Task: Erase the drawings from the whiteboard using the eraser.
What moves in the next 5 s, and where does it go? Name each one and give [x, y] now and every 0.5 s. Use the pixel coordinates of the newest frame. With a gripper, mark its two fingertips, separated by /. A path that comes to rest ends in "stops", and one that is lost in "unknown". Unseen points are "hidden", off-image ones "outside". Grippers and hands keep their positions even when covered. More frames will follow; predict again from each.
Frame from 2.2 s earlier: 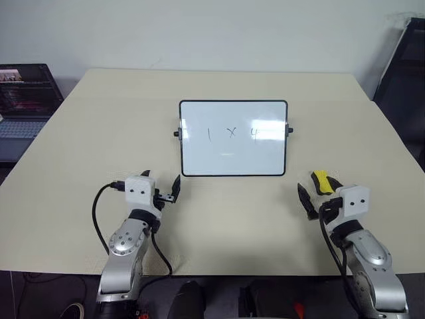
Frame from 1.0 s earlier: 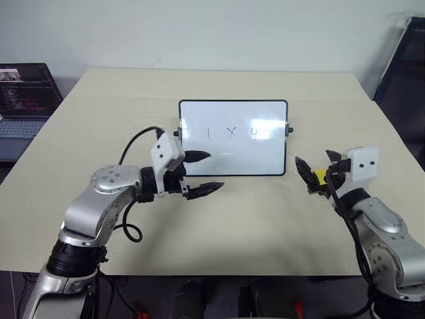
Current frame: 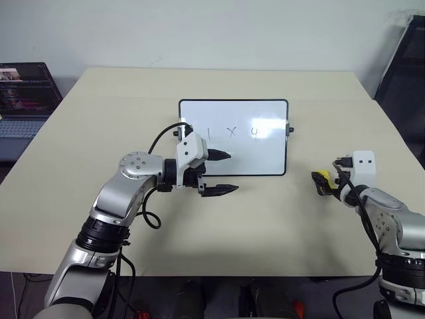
yellow and black eraser: [322, 182] [324, 182] [322, 182] [285, 163] [240, 140] [209, 129] [211, 134] [214, 131] [217, 127] [217, 123] [214, 119]
left gripper: [231, 156]/[239, 187] [231, 156]/[239, 186] [218, 161]/[231, 188] [194, 155]/[213, 175] [172, 147]/[196, 162] [166, 148]/[191, 160] [171, 148]/[195, 161] [172, 149]/[195, 162] [173, 150]/[196, 163] [175, 151]/[198, 164] [182, 147]/[205, 161]
right gripper: [312, 173]/[341, 169] [314, 175]/[333, 172] [311, 174]/[328, 171] [272, 158]/[288, 152] [227, 141]/[241, 131] [200, 133]/[212, 122] [203, 140]/[213, 128] [206, 136]/[214, 123] [209, 133]/[215, 119] [209, 129]/[213, 114] [205, 124]/[211, 109]

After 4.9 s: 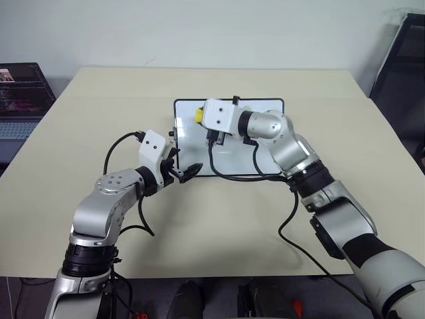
yellow and black eraser: [207, 118] [245, 126] [260, 159] [252, 156] [241, 148] [231, 146] [234, 145] [238, 143] [246, 142] [271, 162] [276, 151]
left gripper: [180, 150]/[203, 163] [191, 136]/[214, 151] [194, 143]/[216, 158] [196, 146]/[218, 161] [197, 150]/[218, 166] [199, 154]/[219, 169] [199, 153]/[220, 169] [200, 153]/[222, 169] [203, 151]/[224, 166] [205, 146]/[227, 162] [209, 146]/[231, 161]
right gripper: [199, 123]/[203, 108] [232, 128]/[244, 115] [247, 158]/[261, 149] [240, 155]/[253, 146] [230, 150]/[241, 139] [222, 150]/[230, 138] [225, 149]/[233, 136] [227, 145]/[236, 133] [233, 139]/[246, 130] [258, 157]/[274, 150] [265, 146]/[279, 140]

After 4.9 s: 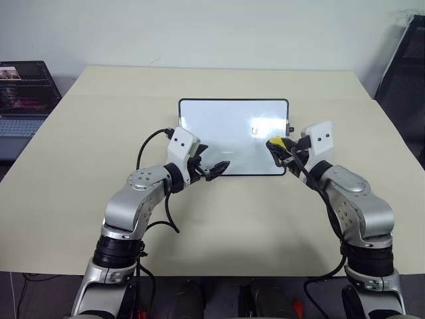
yellow and black eraser: [278, 150] [268, 140] [258, 125] [255, 137] [256, 139] [255, 140] [256, 127] [261, 142] [272, 150] [299, 168] [320, 181]
left gripper: [209, 146]/[230, 161] [213, 146]/[235, 161] [217, 147]/[238, 164] [217, 148]/[238, 165] [217, 148]/[238, 165] [216, 149]/[238, 166] [216, 150]/[238, 166] [216, 151]/[238, 167] [222, 150]/[242, 167] [245, 165]/[257, 191] [264, 177]/[270, 209]
right gripper: [266, 143]/[282, 138] [256, 137]/[270, 129] [248, 123]/[261, 115] [245, 135]/[257, 127] [246, 137]/[258, 129] [245, 138]/[257, 130] [246, 125]/[259, 117] [252, 143]/[264, 133] [261, 146]/[276, 139] [288, 161]/[304, 156] [309, 173]/[327, 169]

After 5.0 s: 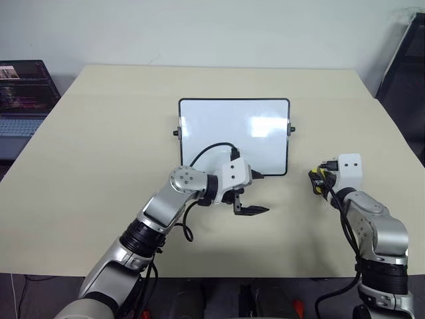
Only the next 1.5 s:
left gripper: [264, 177]/[270, 209] [229, 175]/[243, 198] [193, 173]/[216, 186] [164, 171]/[194, 176]
right gripper: [309, 173]/[327, 169] [307, 181]/[329, 177] [305, 189]/[331, 185] [303, 198]/[332, 193]

